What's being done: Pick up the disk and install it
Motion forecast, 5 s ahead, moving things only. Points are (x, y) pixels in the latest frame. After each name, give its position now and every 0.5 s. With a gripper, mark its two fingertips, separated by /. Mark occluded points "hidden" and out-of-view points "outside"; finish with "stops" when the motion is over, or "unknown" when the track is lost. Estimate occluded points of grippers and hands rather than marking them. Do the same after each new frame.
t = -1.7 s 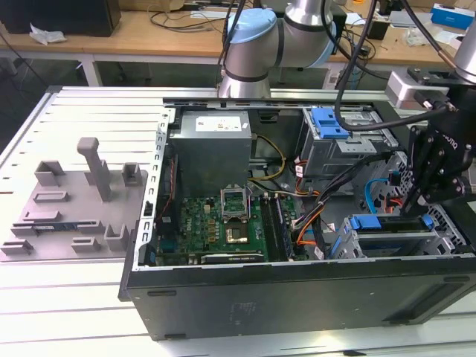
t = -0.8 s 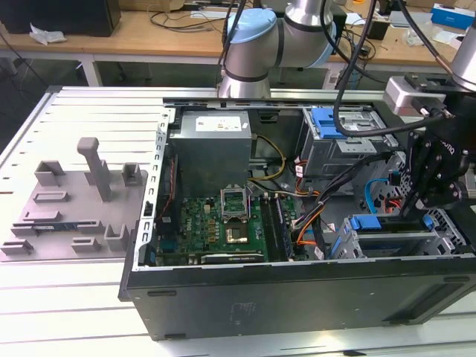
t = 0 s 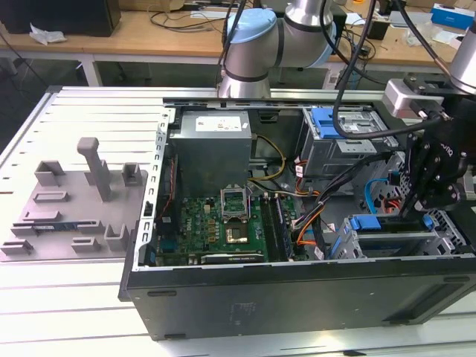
gripper: (407, 212)/(409, 216) (405, 213)/(407, 218) (404, 205)/(413, 223) (409, 185)/(429, 218) (410, 175)/(436, 218) (410, 175)/(436, 218) (410, 175)/(436, 218) (410, 175)/(436, 218) (405, 169)/(432, 204) (403, 166)/(429, 193) (404, 165)/(424, 179)

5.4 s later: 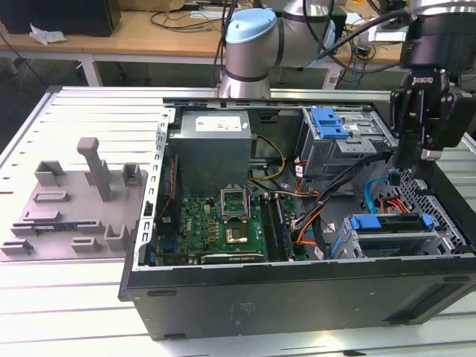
gripper: (401, 165)/(423, 177) (396, 168)/(411, 176) (388, 171)/(404, 178) (389, 172)/(405, 179) (389, 174)/(406, 181) (388, 175)/(404, 181) (389, 174)/(402, 179) (389, 174)/(401, 178) (388, 175)/(400, 179) (388, 176)/(400, 180) (391, 178)/(395, 179)

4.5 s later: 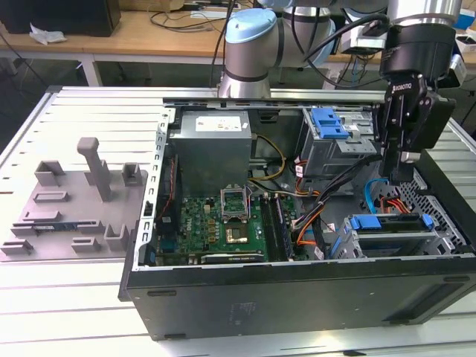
gripper: (388, 176)/(400, 180) (391, 178)/(395, 179) (392, 179)/(394, 180) (394, 183)/(397, 184) (399, 188)/(401, 189) (401, 191)/(404, 192) (400, 194)/(402, 195) (395, 192)/(397, 194) (393, 191)/(395, 193) (386, 186)/(388, 188) (381, 182)/(382, 184)

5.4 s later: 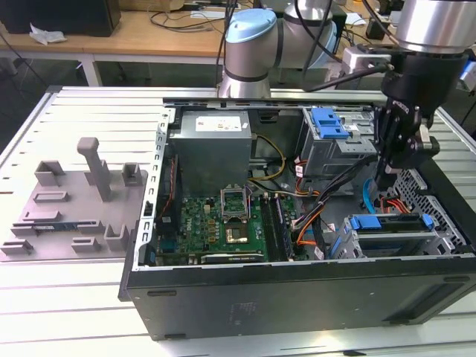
blue SATA data cable: (372, 190) (373, 191) (374, 191) (376, 192) (378, 193) (380, 193) stops
gripper: (381, 180)/(382, 183) (383, 182)/(385, 185) (386, 188)/(387, 191) (384, 184)/(385, 187) (388, 180)/(389, 183) (394, 190)/(395, 194) (397, 196)/(399, 200) (398, 198)/(399, 201) stops

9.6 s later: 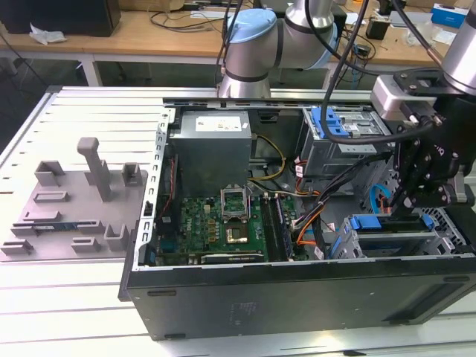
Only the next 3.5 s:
gripper: (396, 206)/(398, 210) (396, 207)/(397, 210) (395, 208)/(397, 212) (394, 210)/(395, 214) (392, 212)/(394, 216) (401, 190)/(407, 202) (405, 189)/(406, 190) (405, 189)/(405, 189)

